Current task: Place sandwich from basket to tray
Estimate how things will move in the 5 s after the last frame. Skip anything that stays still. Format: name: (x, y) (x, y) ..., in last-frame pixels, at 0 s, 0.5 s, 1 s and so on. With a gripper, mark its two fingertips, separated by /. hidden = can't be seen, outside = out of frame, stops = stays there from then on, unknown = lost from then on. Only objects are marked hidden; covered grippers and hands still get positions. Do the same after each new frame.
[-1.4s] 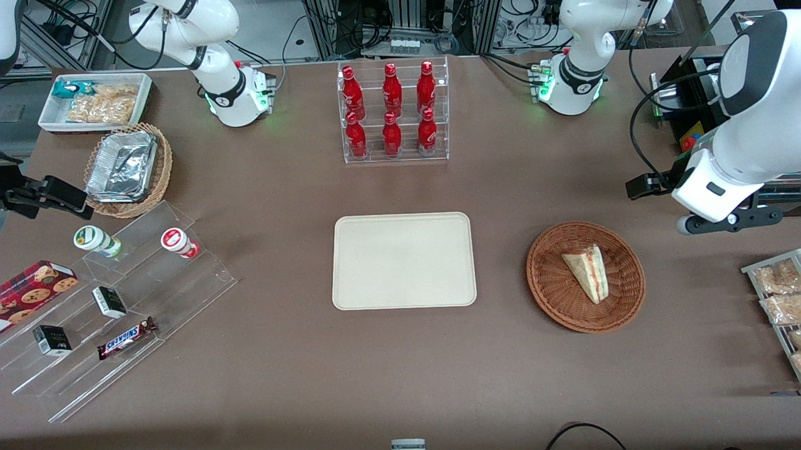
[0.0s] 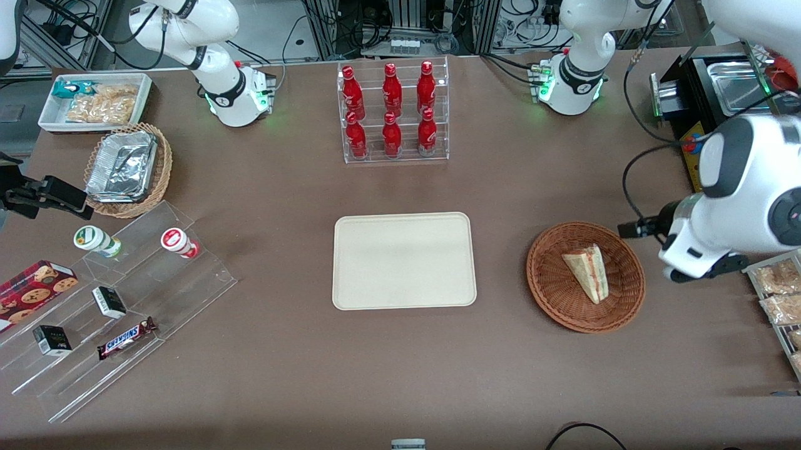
wrapped triangular sandwich: (587, 273) (587, 273) (587, 273) (587, 273) (585, 274) (568, 280) (498, 279) (443, 273) (415, 271) hidden hidden
gripper: (624, 228)/(666, 218) (597, 267)/(631, 252) (588, 272)/(621, 257) (573, 277)/(602, 259) (573, 272)/(589, 263) (566, 275)/(577, 270) (483, 253)/(491, 252) (422, 252)/(430, 251) (404, 261)/(417, 258) (397, 273)/(428, 267) (438, 277)/(477, 264)

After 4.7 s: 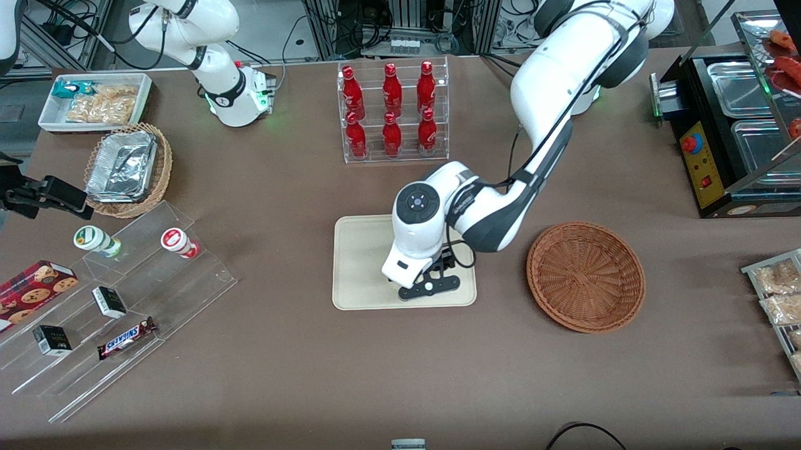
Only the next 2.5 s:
gripper: (404, 281)/(440, 273) (489, 264)/(532, 250) (611, 223)/(661, 214) (665, 163)/(719, 150) (650, 156)/(703, 145) (650, 174)/(701, 163)

